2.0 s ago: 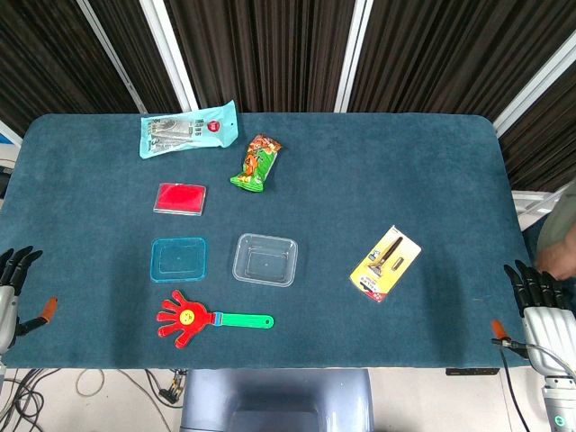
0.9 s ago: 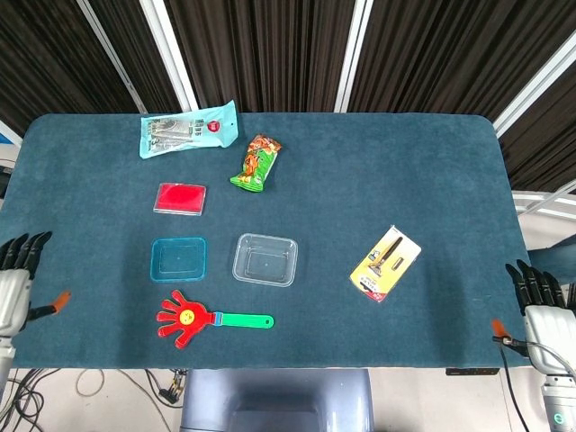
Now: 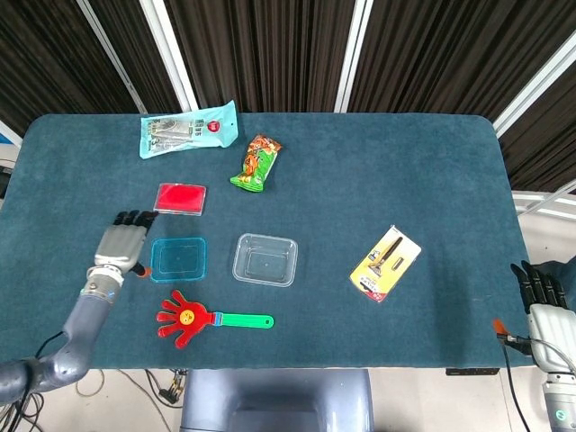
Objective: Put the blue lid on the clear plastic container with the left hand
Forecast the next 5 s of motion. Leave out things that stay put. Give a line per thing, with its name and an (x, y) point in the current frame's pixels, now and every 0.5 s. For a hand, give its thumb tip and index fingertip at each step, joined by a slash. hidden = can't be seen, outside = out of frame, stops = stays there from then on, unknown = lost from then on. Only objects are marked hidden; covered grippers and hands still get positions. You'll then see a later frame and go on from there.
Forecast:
blue translucent lid: (178, 259) (178, 259) (178, 259) (178, 259) (178, 259) (179, 258) (180, 253) (199, 239) (243, 235) (265, 250) (269, 260)
left robot hand: (150, 270)/(158, 212) (165, 281)/(177, 225) (168, 285)/(182, 230) (170, 286)/(186, 231) (170, 286)/(186, 230) (171, 284)/(185, 229) (172, 279)/(184, 224) (189, 267)/(203, 208) (228, 263)/(250, 203) (251, 276)/(273, 218) (256, 285)/(278, 227)

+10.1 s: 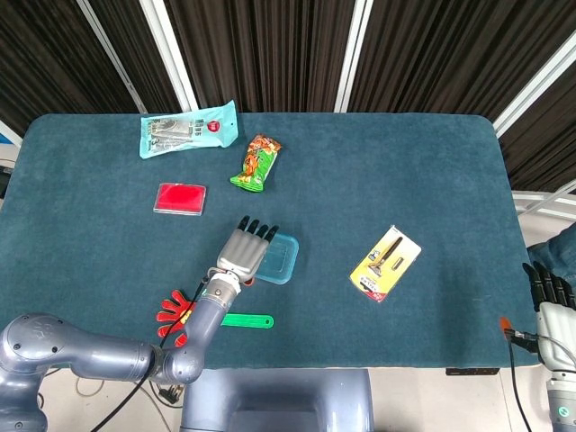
left robot hand: (252, 282)/(277, 226) (251, 280)/(276, 226) (244, 282)/(271, 228) (241, 268)/(266, 224) (263, 254)/(277, 229) (271, 255)/(284, 233) (269, 258)/(283, 239) (267, 258)/(280, 239) (264, 258)/(277, 240) stops

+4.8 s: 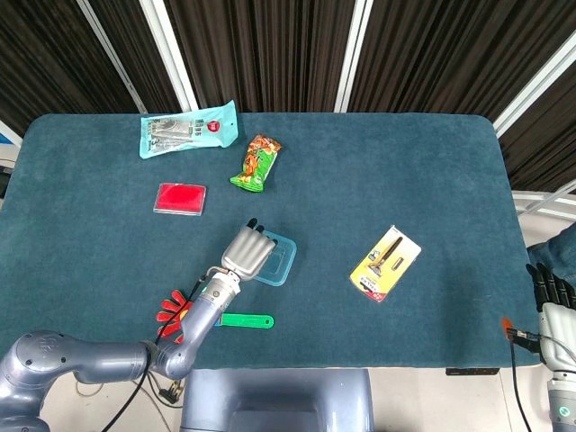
left robot hand: (264, 258)/(276, 241) (263, 258)/(274, 240) (262, 256)/(272, 237) (259, 255)/(268, 236) (256, 255)/(264, 236) (257, 256)/(265, 237) (259, 253)/(267, 234) (261, 249)/(269, 231) (260, 248)/(268, 230) stops

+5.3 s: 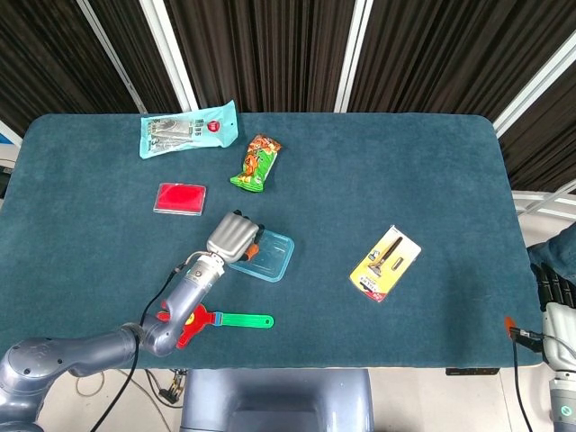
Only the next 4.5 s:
left robot hand: (256, 247)/(263, 228) (254, 239)/(262, 221) (252, 233)/(261, 214) (249, 232)/(259, 213) (251, 234)/(262, 214) (252, 235)/(263, 215) (253, 237)/(265, 216) (253, 236)/(265, 213) (234, 222)/(246, 189) (113, 262)/(110, 222)

